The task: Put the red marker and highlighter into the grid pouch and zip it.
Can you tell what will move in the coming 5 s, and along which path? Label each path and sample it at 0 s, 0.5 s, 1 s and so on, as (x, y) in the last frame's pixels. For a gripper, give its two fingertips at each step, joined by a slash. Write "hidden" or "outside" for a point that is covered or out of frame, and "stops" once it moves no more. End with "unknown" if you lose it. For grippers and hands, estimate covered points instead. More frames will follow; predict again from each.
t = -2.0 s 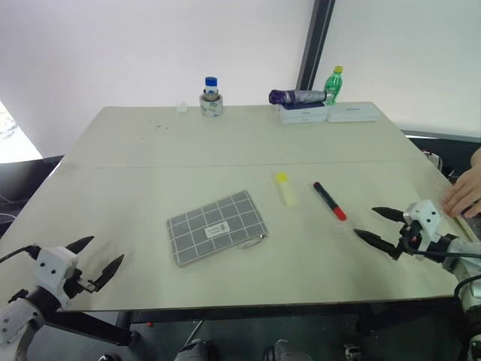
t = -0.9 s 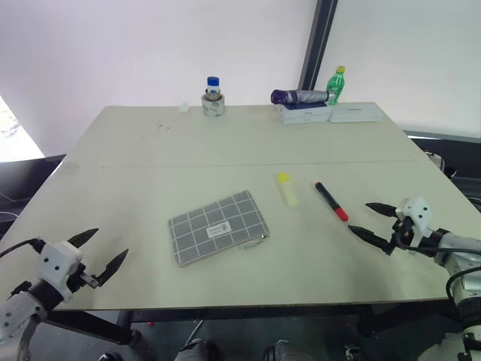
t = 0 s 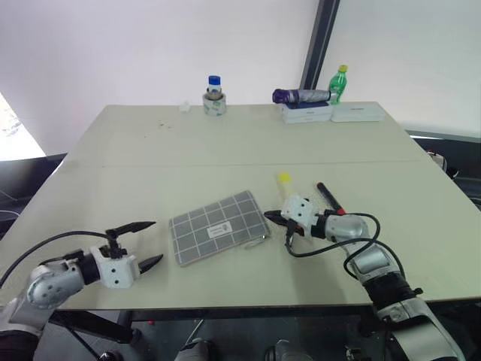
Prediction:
grey grid zipper pouch: (218, 228) (218, 228) (217, 227) (213, 221) (209, 216) (210, 216) (211, 216) (216, 199) (219, 198) (214, 196) (213, 197)
left gripper: (156, 222)/(163, 255) (175, 219)/(177, 253) (197, 226)/(191, 242) (195, 231)/(192, 237) (192, 227)/(190, 230) (193, 226)/(192, 229) (197, 228)/(195, 231) (202, 208)/(201, 211) (205, 206)/(204, 209) (198, 205)/(198, 208) (194, 207)/(195, 211)
right gripper: (264, 214)/(267, 212) (262, 217)/(264, 215) (261, 215)/(263, 213) (264, 213)/(269, 201) (246, 232)/(262, 212) (247, 221)/(255, 215) (233, 226)/(236, 222) (203, 226)/(205, 222) (203, 226)/(205, 221) (232, 236)/(235, 208) (280, 190)/(298, 176)

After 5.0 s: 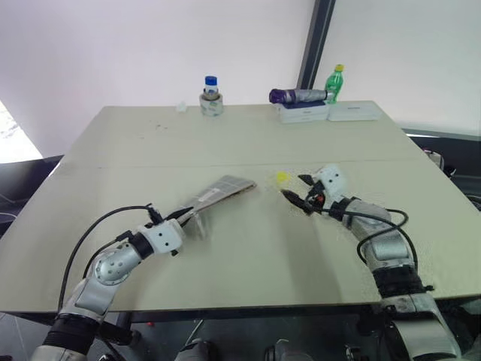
grey grid zipper pouch: (213, 197) (212, 196) (213, 197) (213, 198) (211, 196) (213, 193) (214, 191) (213, 193) (212, 196) (216, 201) (225, 206)
yellow highlighter: (286, 190) (286, 190) (286, 190) (286, 189) (283, 189) (261, 203) (255, 200) (257, 200) (256, 203) (250, 208) (242, 213)
left gripper: (194, 207)/(195, 211) (193, 207)/(194, 211) (195, 208)/(195, 211) (194, 210)/(195, 214) (192, 206)/(194, 210) (195, 202)/(195, 206) (196, 204)/(197, 208) (197, 205)/(197, 210) (196, 207)/(197, 211) (203, 210)/(203, 214) (214, 214)/(212, 218)
right gripper: (280, 190)/(298, 176) (290, 213)/(311, 203) (279, 201)/(299, 193) (281, 200)/(291, 195) (289, 201)/(298, 193) (270, 216)/(277, 206) (265, 212)/(272, 202) (266, 213)/(274, 202) (265, 214)/(272, 204) (258, 217)/(261, 205) (250, 220)/(245, 205)

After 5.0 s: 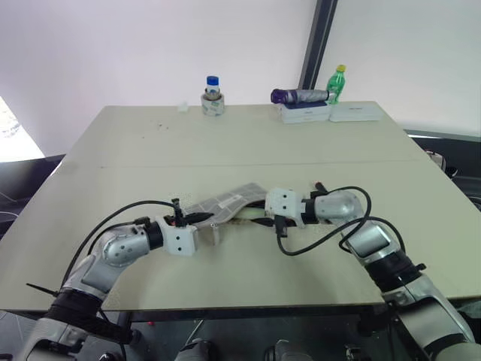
grey grid zipper pouch: (225, 206) (226, 205) (223, 202) (224, 202) (221, 204) (223, 205) (225, 206) (227, 208) (234, 207) (243, 206) (249, 206)
black marker with red cap: (331, 201) (331, 201) (331, 201) (331, 201) (331, 201) (305, 204) (275, 208) (244, 212) hidden hidden hidden
left gripper: (214, 214)/(212, 218) (214, 213)/(212, 217) (203, 209)/(203, 213) (205, 210)/(204, 214) (204, 214)/(204, 219) (206, 214)/(206, 219) (210, 216)/(209, 220) (213, 217)/(211, 220) (220, 216)/(219, 220) (228, 214)/(227, 219) (232, 213)/(231, 219)
right gripper: (250, 220)/(245, 205) (248, 233)/(247, 202) (272, 222)/(283, 193) (322, 205)/(343, 199) (326, 207)/(338, 202) (303, 209)/(310, 205) (273, 213)/(277, 208) (243, 217)/(245, 211) (235, 225)/(242, 215) (234, 234)/(244, 220) (232, 235)/(246, 220)

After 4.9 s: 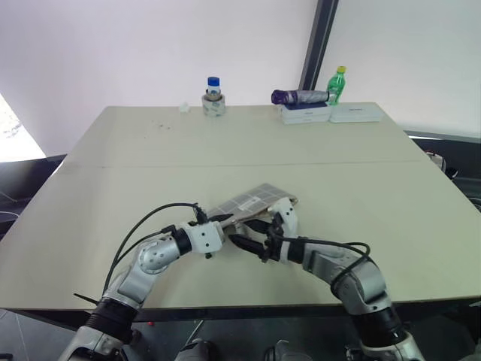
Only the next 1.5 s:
grey grid zipper pouch: (250, 205) (246, 207) (243, 209) (240, 213)
left gripper: (234, 214)/(233, 218) (223, 209)/(225, 223) (212, 204)/(216, 228) (197, 204)/(205, 236)
right gripper: (228, 236)/(242, 222) (248, 228)/(262, 213) (268, 220)/(282, 205) (284, 214)/(301, 194)

